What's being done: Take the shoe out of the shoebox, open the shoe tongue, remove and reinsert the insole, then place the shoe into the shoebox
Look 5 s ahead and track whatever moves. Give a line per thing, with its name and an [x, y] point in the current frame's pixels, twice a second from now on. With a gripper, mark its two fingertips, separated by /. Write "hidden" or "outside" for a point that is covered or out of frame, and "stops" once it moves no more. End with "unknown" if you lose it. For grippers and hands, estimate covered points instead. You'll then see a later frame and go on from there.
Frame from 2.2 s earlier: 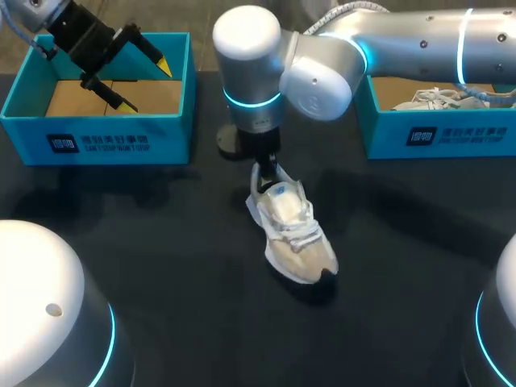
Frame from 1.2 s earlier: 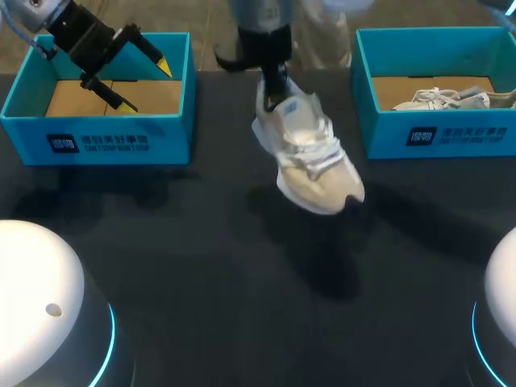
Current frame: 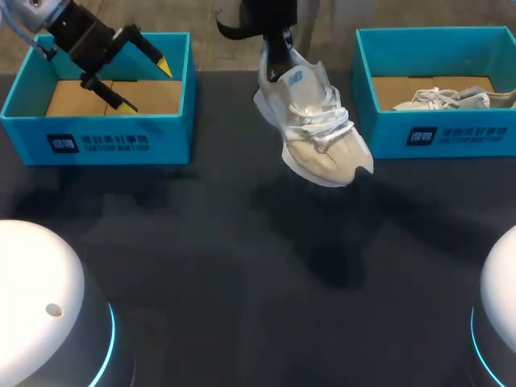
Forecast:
white and beige sneaker: [311, 119] [362, 79] [415, 49] [444, 38] [453, 40] [470, 39] [487, 35] [493, 32] [482, 29] [471, 22] [465, 16]
robot's right gripper: [278, 65]/[276, 59] [329, 32]/[327, 27] outside outside outside outside outside outside outside outside outside

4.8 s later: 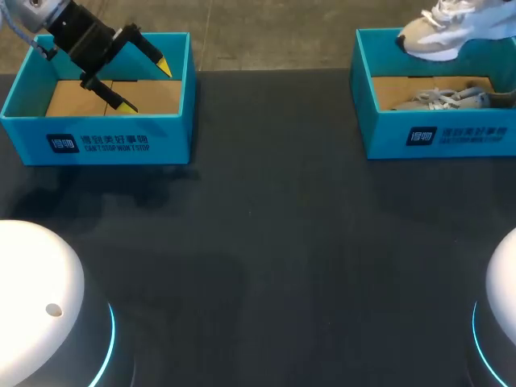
white and beige sneaker: [467, 18] [462, 14] [458, 11] [454, 18] [450, 30] [448, 46] [447, 52] [446, 56] [445, 60] [444, 65] [442, 69]
robot's right gripper: outside outside outside outside [514, 27]/outside [514, 42]/outside [513, 45]/outside [512, 50]/outside [508, 53]/[514, 52] [504, 59]/[510, 59] [501, 66]/[507, 66]

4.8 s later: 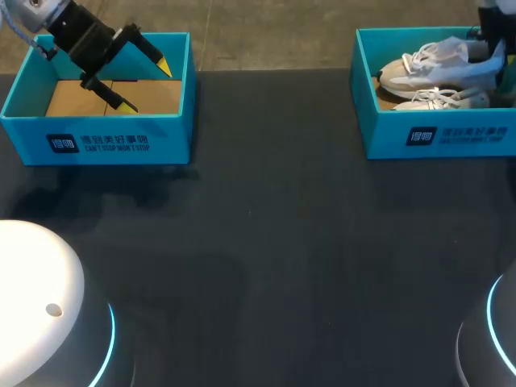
robot's right gripper: [503, 63]/[509, 62] [499, 70]/[505, 70] [498, 74]/[504, 74] [495, 72]/[509, 71] [496, 58]/[512, 57] [496, 51]/[513, 51] [492, 58]/[508, 58] [494, 58]/[497, 58] [494, 55]/[505, 55] [488, 47]/[508, 47] [481, 37]/outside

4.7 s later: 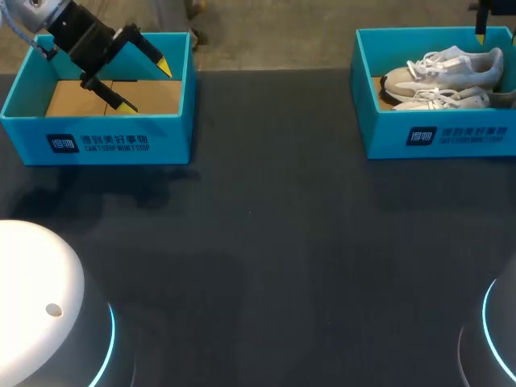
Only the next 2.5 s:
robot's left gripper: [168, 77]/[139, 110] [168, 77]/[139, 111] [168, 77]/[139, 111] [180, 47]/[156, 85] [162, 40]/[150, 76] [150, 44]/[157, 75]
robot's right gripper: [485, 42]/[512, 42] [483, 36]/outside [482, 39]/outside [482, 39]/outside [478, 56]/outside [484, 68]/outside

